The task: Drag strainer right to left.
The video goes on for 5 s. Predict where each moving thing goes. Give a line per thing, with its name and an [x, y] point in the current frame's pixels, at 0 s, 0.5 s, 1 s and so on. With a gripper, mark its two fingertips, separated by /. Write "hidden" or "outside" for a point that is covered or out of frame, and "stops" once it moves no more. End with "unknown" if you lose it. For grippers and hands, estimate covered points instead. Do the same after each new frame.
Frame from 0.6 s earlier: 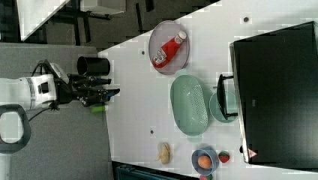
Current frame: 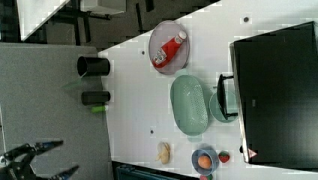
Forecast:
green oval strainer: [191, 105] [191, 105] [191, 105] [189, 106] [186, 107] [182, 108] [171, 109] [160, 110] [150, 111] [144, 111] [139, 110]
black robot gripper: [63, 143]/[79, 167] [110, 125]/[121, 148] [156, 108]/[162, 129] [182, 99]/[185, 119] [180, 101]/[183, 120] [178, 102]/[180, 121] [168, 103]/[170, 121] [158, 104]/[159, 121] [149, 104]/[150, 121] [144, 103]/[145, 120] [139, 103]/[140, 118]

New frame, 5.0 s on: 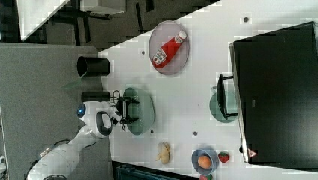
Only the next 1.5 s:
black robot gripper: [139, 102]/[139, 118] [135, 106]/[135, 122] [123, 103]/[124, 119] [101, 91]/[105, 106]

